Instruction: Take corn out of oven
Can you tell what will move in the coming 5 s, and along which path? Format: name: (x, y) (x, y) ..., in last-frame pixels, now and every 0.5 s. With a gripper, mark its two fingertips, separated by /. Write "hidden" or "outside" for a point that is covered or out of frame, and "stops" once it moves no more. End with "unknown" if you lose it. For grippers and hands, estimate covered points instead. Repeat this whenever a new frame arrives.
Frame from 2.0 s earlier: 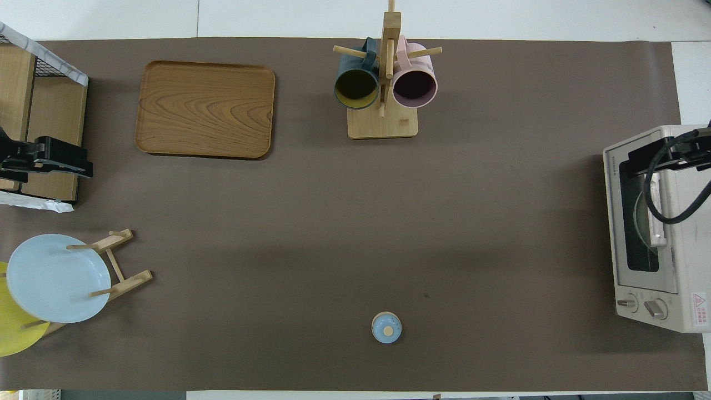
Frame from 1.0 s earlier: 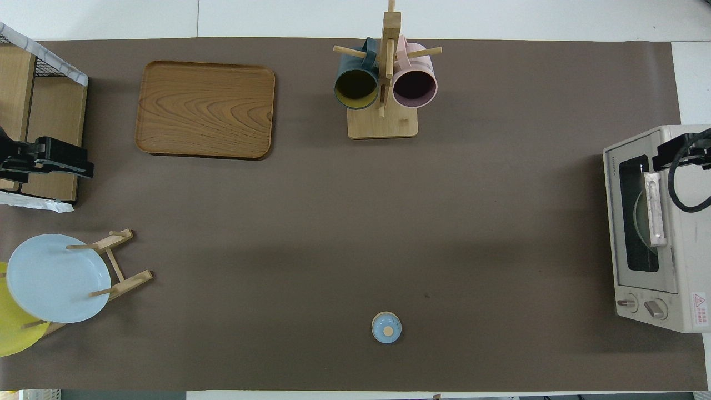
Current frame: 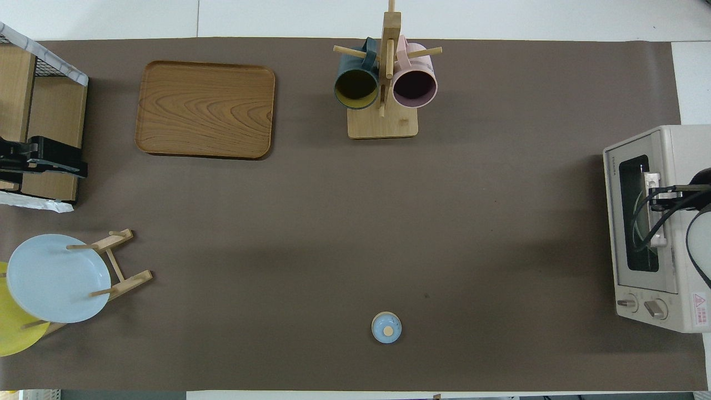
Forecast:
toaster oven door: (641, 211) (641, 211) (641, 211) (613, 214) (587, 216) (581, 217) (577, 218) stops
robot's left gripper: (79, 168)/(17, 175) (79, 168)/(17, 175) (83, 168)/(21, 175) (84, 167)/(22, 173) (87, 166)/(25, 172) (92, 165)/(31, 171) (94, 165)/(34, 171) (96, 166)/(36, 171) (103, 163)/(44, 168) (108, 162)/(50, 167) (116, 160)/(60, 165)
robot's right gripper: (658, 205)/(657, 205) (663, 209)/(663, 209) (657, 208)/(656, 209) (606, 209)/(605, 209) (554, 208)/(554, 208) (542, 210)/(542, 210) (536, 211)/(536, 211) (535, 212)/(535, 212) (535, 212)/(535, 212) (549, 208)/(537, 207) (577, 206)/(556, 204)

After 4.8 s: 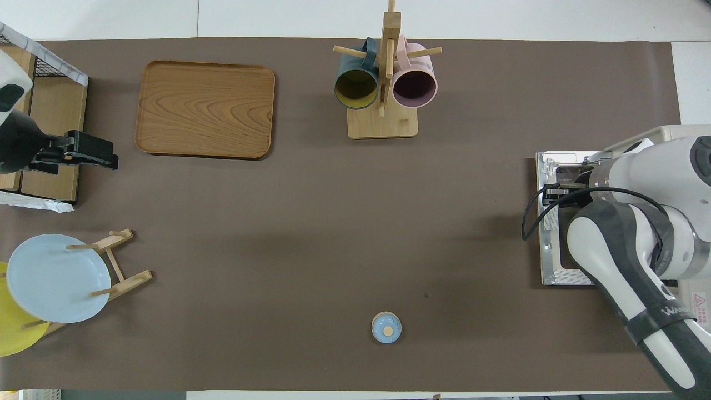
light green plate: hidden (630, 216) (630, 215) (631, 216) (629, 220) hidden hidden (379, 217) (369, 217) (363, 218) (362, 219)
yellow corn cob: hidden (620, 211) (620, 212) (621, 213) (625, 219) hidden hidden (394, 219) (386, 219) (374, 219) (365, 221)
robot's left gripper: (111, 160)/(54, 166) (119, 158)/(63, 163) (126, 157)/(71, 161) (129, 157)/(74, 161) (132, 155)/(77, 160) (132, 155)/(78, 159) (132, 153)/(77, 158) (131, 153)/(77, 157) (133, 149)/(80, 154) (139, 146)/(86, 151) (184, 151)/(134, 151)
robot's right gripper: (560, 203)/(545, 202) (600, 212)/(578, 209) (607, 221)/(588, 219) (600, 224)/(582, 222) (590, 223)/(587, 223) (557, 203)/(556, 203) (441, 189)/(440, 189) (345, 215)/(344, 214) (331, 214)/(330, 213) (332, 200)/(320, 196) (422, 190)/(420, 189)

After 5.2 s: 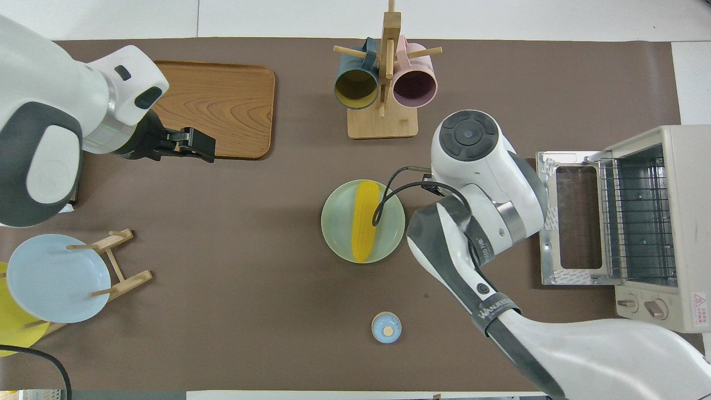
toaster oven door: (575, 218) (575, 218) (575, 218) (601, 215) (641, 211) stops
yellow corn cob: (364, 221) (364, 222) (364, 223) (364, 223) (364, 223) (358, 222) (289, 165) (224, 122) (206, 108) stops
robot's left gripper: (227, 155)/(178, 154) (325, 193)/(281, 187) (368, 204)/(328, 197) (378, 201)/(340, 193) (380, 206)/(343, 198) (372, 204)/(349, 199) (296, 142)/(270, 144) (224, 101)/(201, 106) (211, 90)/(190, 94) (214, 89)/(186, 93) (172, 78)/(128, 84)
robot's right gripper: (472, 203)/(472, 203) (525, 222)/(525, 222) (537, 225)/(537, 225) (601, 222)/(601, 222) (653, 220)/(652, 220) (648, 199)/(642, 198) (668, 190)/(623, 192) (683, 187)/(621, 191) (677, 185)/(616, 189) (679, 192)/(618, 195) (682, 186)/(620, 189)

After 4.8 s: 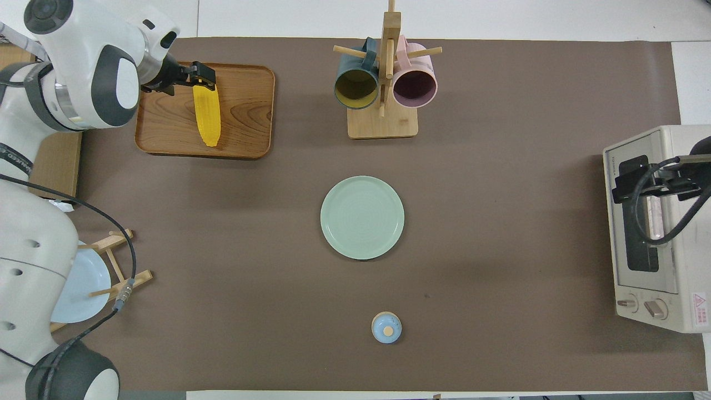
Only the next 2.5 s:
robot's left gripper: (206, 82)/(168, 88) (125, 99)/(72, 104) (62, 177)/outside (88, 193)/(27, 199) (81, 187)/(18, 192) (84, 188)/(22, 194)
robot's right gripper: (679, 193)/(618, 196) (686, 179)/(623, 182) (682, 176)/(620, 179) (687, 178)/(624, 182) stops

